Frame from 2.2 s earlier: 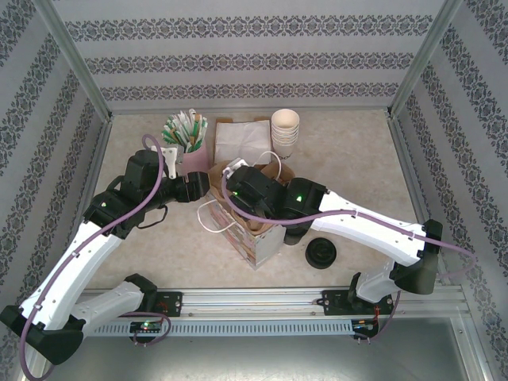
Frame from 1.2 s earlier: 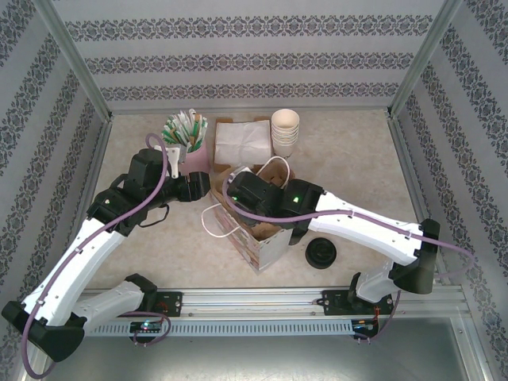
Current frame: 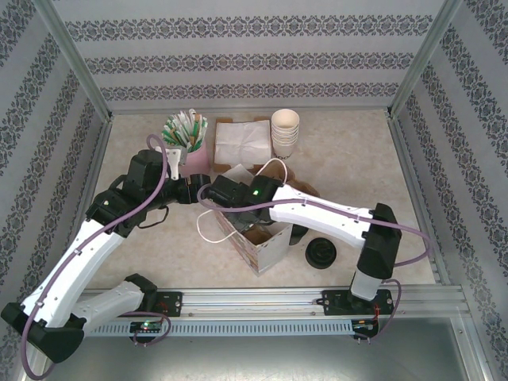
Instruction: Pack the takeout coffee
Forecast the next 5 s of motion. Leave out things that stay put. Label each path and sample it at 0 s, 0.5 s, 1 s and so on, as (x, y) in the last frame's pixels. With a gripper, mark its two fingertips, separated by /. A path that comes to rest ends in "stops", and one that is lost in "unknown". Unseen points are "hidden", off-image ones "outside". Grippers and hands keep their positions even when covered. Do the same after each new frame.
robot's left gripper: (188, 181)/(209, 182) (184, 182)/(205, 183) (181, 185)/(203, 185) (180, 185)/(202, 185) (178, 183)/(200, 183) (176, 182)/(197, 182) (175, 182)/(196, 181) (177, 187)/(197, 185) stops
robot's right gripper: (239, 221)/(248, 214) (236, 222)/(245, 215) (234, 223)/(244, 216) (232, 223)/(243, 215) (220, 208)/(242, 195) (233, 188)/(258, 174) (315, 202)/(342, 195) (291, 225)/(316, 220) (283, 222)/(307, 219) stops

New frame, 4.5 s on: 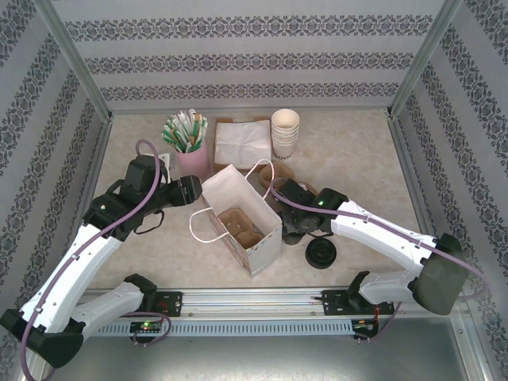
black lidded coffee cup: (294, 227) (294, 226) (300, 223) (307, 220) (314, 217) (317, 204) (319, 188) (313, 168) (277, 133) (230, 167) (232, 183)
robot's left gripper: (178, 187)/(198, 184) (178, 187)/(198, 184) (179, 187)/(199, 184) (181, 171)/(202, 168) (185, 141)/(204, 133) (194, 127)/(208, 118) (195, 152)/(209, 142) (194, 152)/(209, 143) (196, 137)/(210, 129) (188, 133)/(204, 124) (185, 133)/(198, 124)
robot's right gripper: (283, 225)/(307, 220) (283, 223)/(306, 219) (287, 222)/(307, 218) (302, 217)/(323, 215) (307, 214)/(328, 212) (313, 219)/(334, 219) (325, 209)/(346, 214) (319, 166)/(341, 170) (280, 138)/(302, 133) (231, 168)/(252, 159) (229, 181)/(249, 171)

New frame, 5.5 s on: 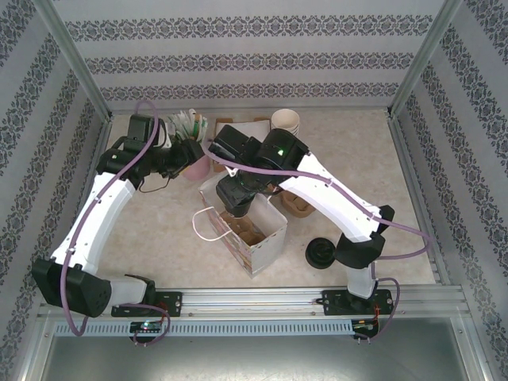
black lidded coffee cup: (237, 195) (233, 198) (229, 196) (231, 197) (232, 199) (235, 202) (237, 206) (237, 210) stops
robot's left gripper: (190, 164)/(202, 154) (191, 172)/(202, 163) (190, 178)/(201, 169) (190, 186)/(201, 176) (193, 187)/(204, 178) (196, 188)/(207, 179) (199, 190)/(210, 182) (199, 190)/(209, 182) (194, 188)/(205, 179) (183, 185)/(193, 174) (183, 187)/(192, 178)
robot's right gripper: (229, 195)/(247, 183) (223, 198)/(241, 185) (220, 198)/(237, 185) (222, 200)/(239, 188) (224, 202)/(241, 191) (228, 203)/(246, 193) (230, 207)/(247, 196) (229, 210)/(246, 200) (230, 214)/(246, 203) stops

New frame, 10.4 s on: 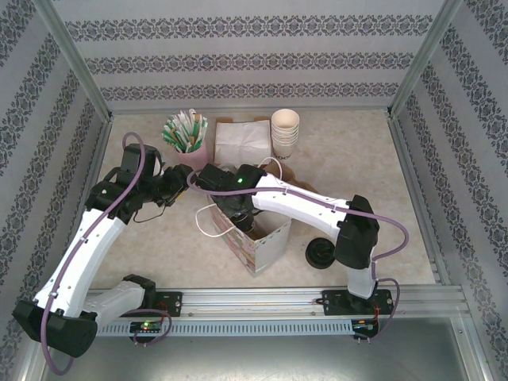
robot's left gripper: (185, 189)/(196, 179) (185, 190)/(196, 179) (185, 190)/(197, 180) (186, 192)/(197, 182) (187, 179)/(198, 170) (184, 169)/(196, 160) (181, 165)/(193, 157) (176, 157)/(188, 150) (175, 154)/(186, 147) (178, 140)/(187, 135) (187, 132)/(193, 130)
robot's right gripper: (227, 212)/(243, 202) (229, 215)/(251, 203) (228, 214)/(251, 202) (231, 216)/(253, 205) (230, 214)/(254, 203) (233, 205)/(257, 194) (234, 193)/(256, 183) (242, 168)/(263, 161) (256, 116)/(274, 116) (243, 118)/(256, 117) (246, 127)/(259, 126)

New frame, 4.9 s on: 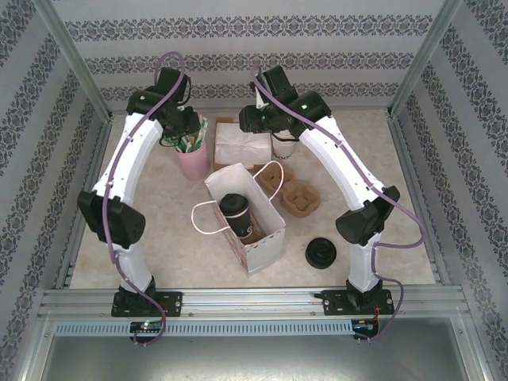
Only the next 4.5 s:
paper-wrapped straw: (187, 138) (187, 138) (187, 138) (187, 138) (187, 138) (187, 139) (188, 141) (189, 141) (187, 135) (180, 123)
robot's left gripper: (186, 131)/(193, 129) (185, 135)/(191, 133) (189, 137)/(196, 135) (193, 138)/(193, 138) (187, 128)/(191, 127) (186, 138)/(196, 138) (187, 139)/(195, 139) (191, 138)/(191, 138) (189, 130)/(189, 130) (178, 117)/(178, 117)
robot's right gripper: (245, 122)/(258, 121) (251, 126)/(264, 125) (251, 127)/(264, 127) (251, 129)/(265, 129) (252, 131)/(267, 131) stops

